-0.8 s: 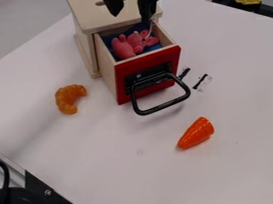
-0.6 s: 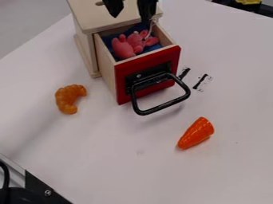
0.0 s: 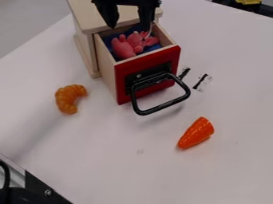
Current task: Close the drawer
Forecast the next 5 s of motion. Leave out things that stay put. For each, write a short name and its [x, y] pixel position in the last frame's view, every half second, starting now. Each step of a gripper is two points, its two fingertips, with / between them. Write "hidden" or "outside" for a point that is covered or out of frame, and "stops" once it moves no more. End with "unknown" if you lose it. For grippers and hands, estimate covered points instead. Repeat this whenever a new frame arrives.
red-fronted wooden drawer: [139, 66] [139, 66] [139, 66] [139, 66] [139, 66] [136, 64] [133, 59] [125, 46] [121, 41] stops
pink plush bunny: [132, 44] [132, 44] [132, 44] [132, 44] [132, 44] [130, 43] [128, 39] hidden hidden hidden hidden
black robot gripper: [113, 28]/[146, 32] [123, 45]/[162, 44] [127, 64]/[163, 59] [130, 83]/[164, 75] [134, 88]/[167, 78] [139, 82]/[171, 72] [143, 74]/[174, 64] [128, 56]/[155, 46] [124, 49]/[149, 40] [123, 43]/[150, 35] [122, 34]/[152, 24]

